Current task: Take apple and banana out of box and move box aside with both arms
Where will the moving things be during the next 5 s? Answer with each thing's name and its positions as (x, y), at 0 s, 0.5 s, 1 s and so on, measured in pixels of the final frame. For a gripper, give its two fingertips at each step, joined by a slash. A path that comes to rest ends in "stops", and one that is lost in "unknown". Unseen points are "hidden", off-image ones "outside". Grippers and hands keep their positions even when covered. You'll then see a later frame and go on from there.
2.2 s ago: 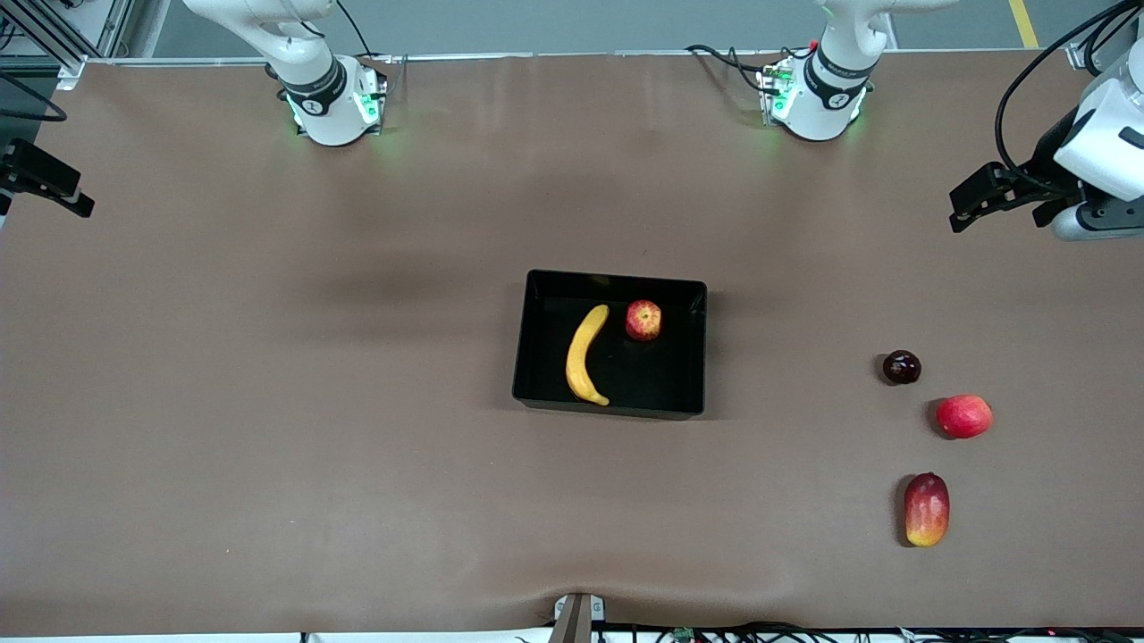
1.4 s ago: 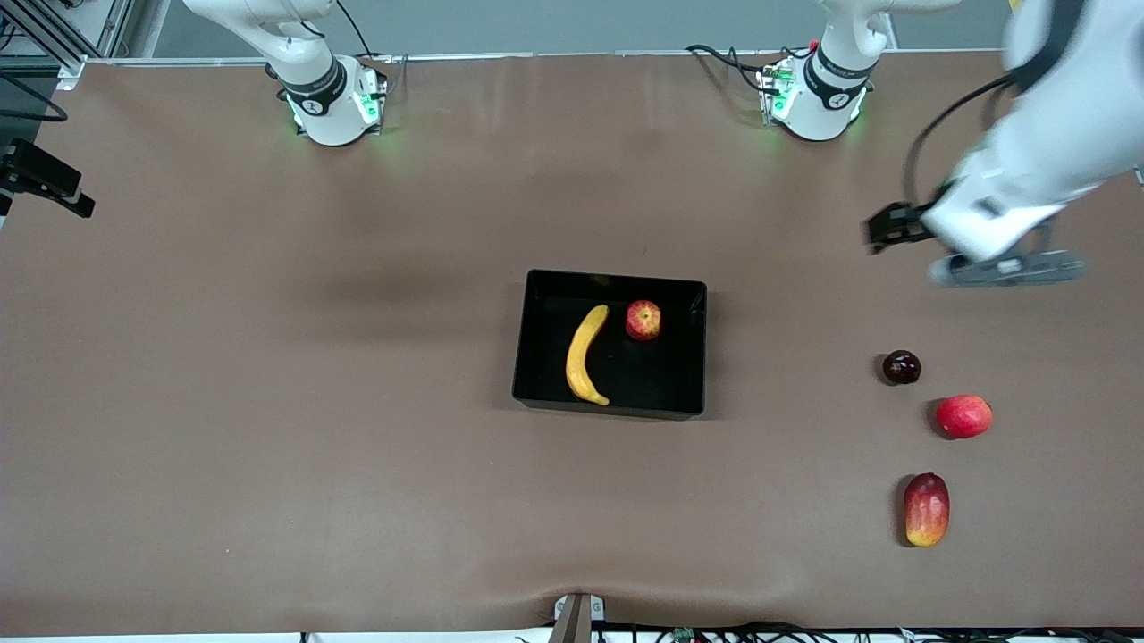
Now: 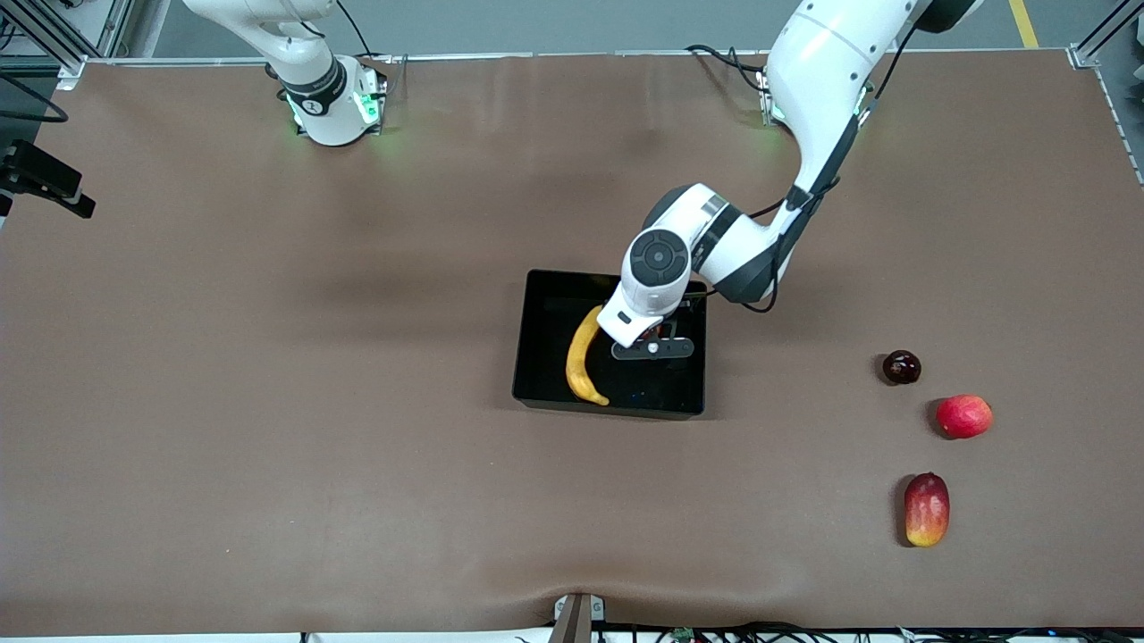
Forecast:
red-yellow apple: hidden hidden hidden (788, 382) (809, 388) (830, 395) (843, 397) stops
robot's left gripper: (619, 319)/(668, 317) (626, 323)/(658, 322) (643, 344)/(679, 341) (771, 379)/(811, 377) (809, 380)/(845, 377) (829, 396)/(863, 393) (834, 410)/(887, 404) (735, 364)/(793, 366) (582, 313)/(633, 324) (557, 337)/(604, 346) (563, 348)/(588, 350)
robot's right gripper: (11, 209)/(89, 211) (23, 213)/(100, 214) (30, 223)/(106, 224) (31, 224)/(106, 225) (32, 224)/(107, 225) (31, 224)/(107, 225) (32, 224)/(107, 225) (32, 224)/(108, 225) (52, 243)/(124, 244) (58, 263)/(130, 268) (102, 294)/(165, 297)

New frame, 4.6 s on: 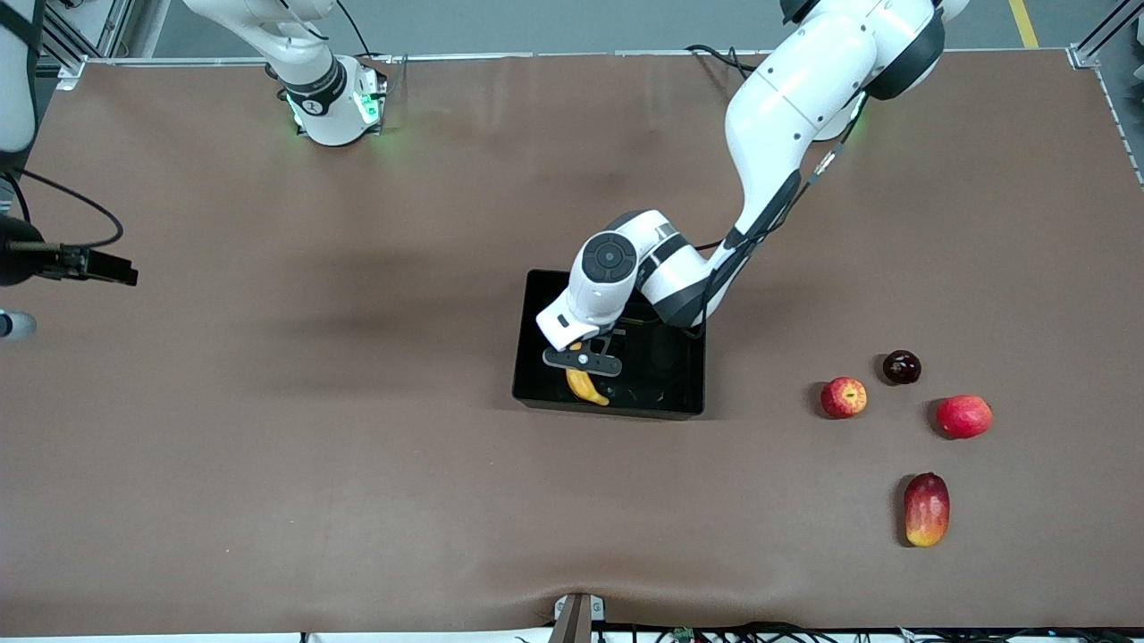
yellow banana: (584, 355) (583, 357) (603, 363) (700, 407) (807, 452) (853, 467) (858, 473) stops
black box: (610, 343) (610, 343) (610, 343) (610, 343) (610, 343) (609, 344) (606, 345) (578, 343) (443, 328) (310, 313) (270, 324)
robot's left gripper: (555, 340)/(601, 349) (562, 347)/(580, 348) (570, 356)/(590, 356) (669, 391)/(692, 391) (785, 425)/(808, 430) (848, 432)/(867, 443) (860, 448)/(877, 461) (846, 459)/(870, 475) (857, 455)/(911, 481) (909, 417)/(976, 432) (937, 383)/(1009, 387)
robot's right gripper: (63, 272)/(132, 277) (131, 299)/(189, 301) (207, 301)/(258, 304) (351, 320)/(403, 328) (458, 347)/(508, 352) (496, 348)/(540, 353) (517, 354)/(526, 355) (498, 353)/(501, 353) (363, 352)/(366, 352) (192, 330)/(195, 330) (134, 337)/(136, 336)

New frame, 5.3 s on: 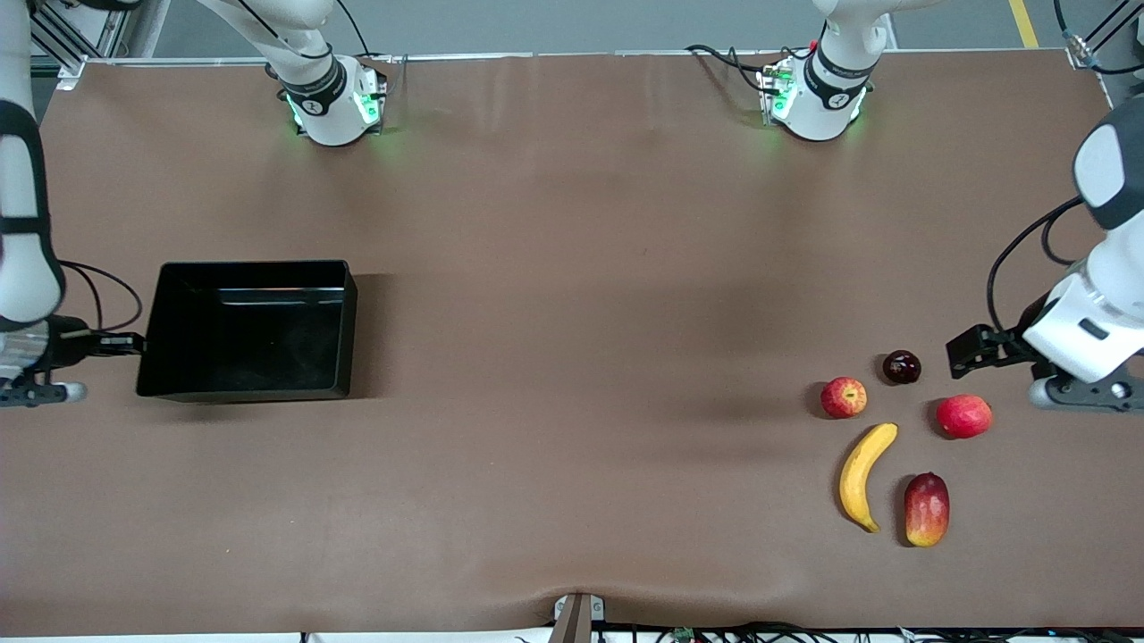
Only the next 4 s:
robot's left gripper: (956, 373)/(1032, 377) (983, 327)/(1066, 328) (978, 264)/(1064, 264) (969, 233)/(1053, 233) (960, 217)/(1042, 219) (947, 216)/(1026, 219) (941, 215)/(1020, 219) (948, 216)/(1028, 219) (947, 226)/(1027, 228)
robot's right gripper: (151, 349)/(153, 349) (167, 348)/(174, 347) (72, 381)/(114, 375) (33, 423)/(98, 403) (69, 323)/(142, 316) (45, 236)/(118, 231) (19, 224)/(98, 221) stops

